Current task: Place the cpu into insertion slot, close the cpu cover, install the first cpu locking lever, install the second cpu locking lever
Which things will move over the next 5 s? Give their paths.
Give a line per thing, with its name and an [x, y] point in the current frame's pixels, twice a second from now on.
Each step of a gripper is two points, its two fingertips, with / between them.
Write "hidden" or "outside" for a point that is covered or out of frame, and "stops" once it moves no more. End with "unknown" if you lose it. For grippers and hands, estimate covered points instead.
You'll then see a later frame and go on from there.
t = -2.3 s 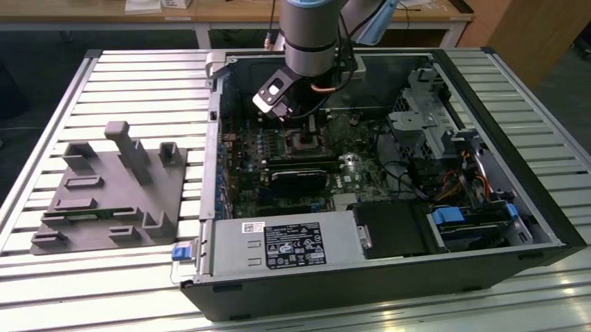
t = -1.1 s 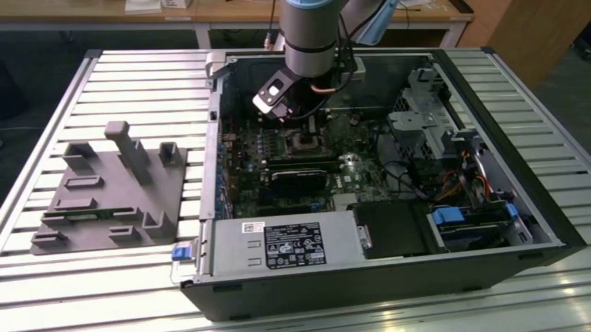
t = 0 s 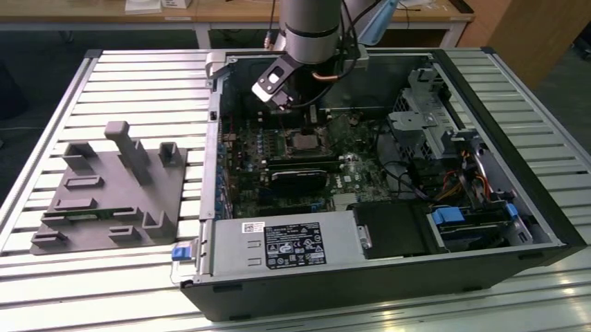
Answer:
gripper: [308, 138]/[308, 138] [308, 134]/[308, 133] [309, 129]/[309, 129] [310, 127]/[310, 126] [310, 127]/[310, 126] [310, 127]/[310, 126] [310, 126]/[310, 126] [310, 125]/[310, 125] [312, 125]/[312, 125] [319, 125]/[319, 125] [326, 125]/[326, 124]

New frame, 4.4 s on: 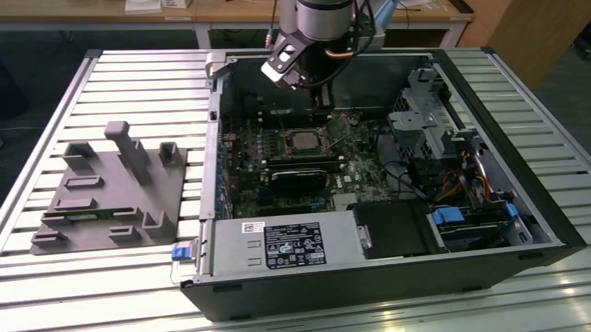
gripper: [317, 125]/[317, 125] [325, 125]/[325, 124] [332, 124]/[332, 124] [340, 124]/[340, 124] [346, 123]/[346, 123] [351, 123]/[351, 123] [355, 123]/[355, 123] [357, 124]/[357, 124] stops

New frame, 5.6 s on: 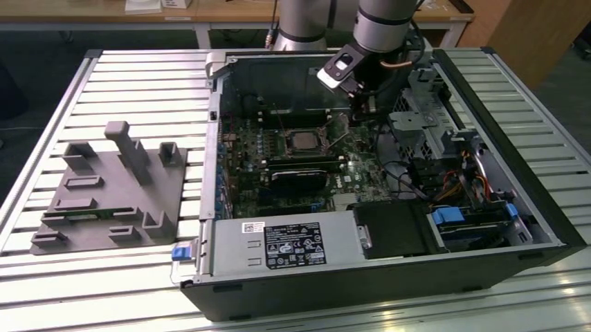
metal CPU socket cover: [334, 132] [334, 131] [333, 131] [331, 130] [329, 129] [325, 128] [321, 127] [319, 127] [316, 128] [314, 129] [312, 130]
gripper: [352, 130]/[352, 129] [351, 130]/[350, 129] [350, 130]/[350, 130] [347, 130]/[347, 130] [342, 130]/[342, 130] [336, 130]/[336, 130] [331, 131]/[331, 130] [327, 131]/[327, 131] [325, 131]/[325, 130] [321, 131]/[321, 131] [315, 133]/[315, 133]

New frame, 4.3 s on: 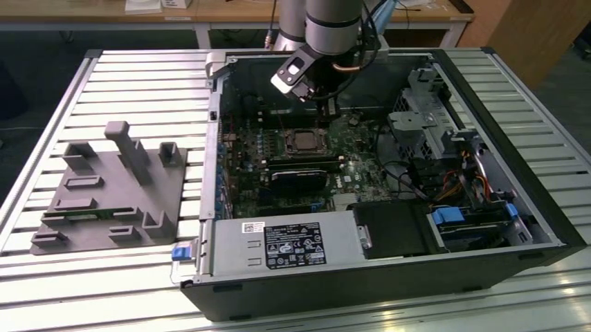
gripper: [323, 131]/[322, 131] [318, 132]/[318, 132] [310, 134]/[310, 134] [305, 137]/[305, 137] [305, 137]/[305, 137] [301, 138]/[301, 138] stops

